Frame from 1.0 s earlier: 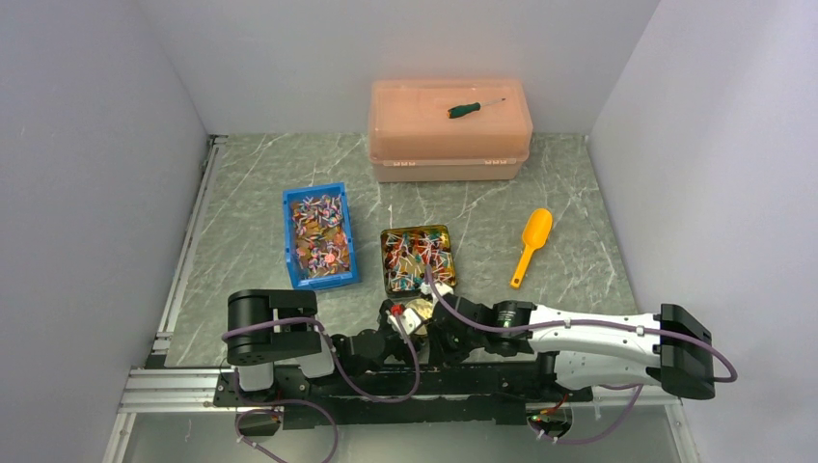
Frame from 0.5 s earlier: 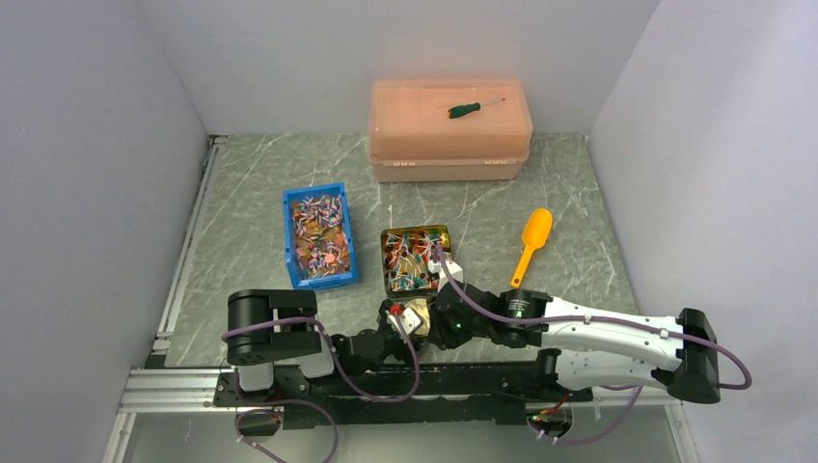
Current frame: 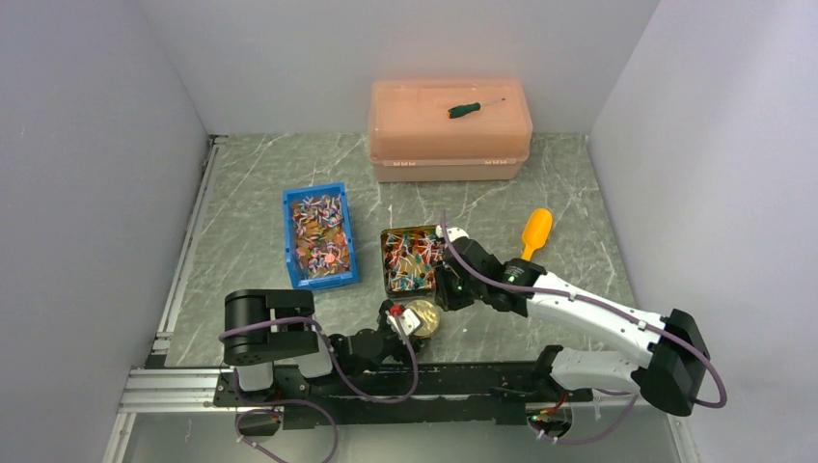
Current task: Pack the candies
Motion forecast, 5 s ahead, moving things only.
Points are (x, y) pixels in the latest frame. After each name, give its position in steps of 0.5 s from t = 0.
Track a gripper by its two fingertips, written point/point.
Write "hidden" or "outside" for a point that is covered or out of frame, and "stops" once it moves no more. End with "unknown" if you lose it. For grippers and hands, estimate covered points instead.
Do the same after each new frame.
jar with gold lid: (423, 320) (424, 322) (424, 323) (423, 324) (427, 330) (428, 329) (418, 304) (415, 303) (413, 308) (412, 314) (411, 318)
robot's left gripper: (411, 313)/(430, 338) (412, 315)/(430, 340) (413, 316)/(431, 342) (413, 316)/(431, 342) (418, 321)/(434, 348) (421, 322)/(436, 350) (405, 297)/(425, 320) (402, 297)/(422, 321) (402, 302)/(421, 327) (403, 309)/(421, 335) (401, 310)/(421, 339)
robot's right gripper: (435, 301)/(442, 298) (425, 300)/(430, 298) (424, 301)/(429, 299) (423, 304)/(425, 303) (431, 311)/(433, 311) (439, 317)/(441, 317) (448, 353)/(450, 352) (450, 354)/(454, 353) (449, 349)/(453, 348) (452, 348)/(457, 347) (454, 345)/(458, 343)

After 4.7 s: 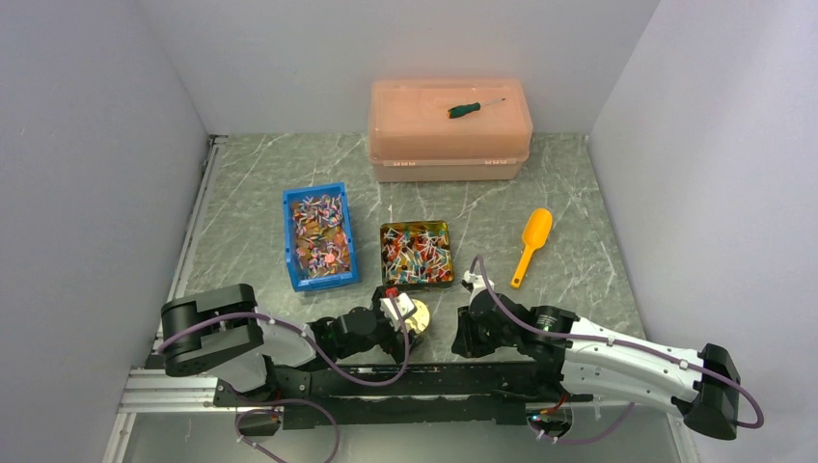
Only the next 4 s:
robot's left gripper: (402, 309)/(422, 339) (399, 312)/(419, 342) (390, 307)/(412, 337) (372, 278)/(403, 303) (355, 242)/(391, 263) (297, 211)/(337, 217) (267, 233)/(307, 234) (266, 252)/(306, 255) (267, 253)/(306, 256)
robot's right gripper: (453, 348)/(457, 347) (453, 344)/(459, 343) (446, 336)/(462, 331) (433, 315)/(468, 303) (444, 265)/(483, 258) (486, 218)/(526, 222) (513, 231)/(551, 240) (510, 255)/(547, 258) (509, 255)/(546, 255)

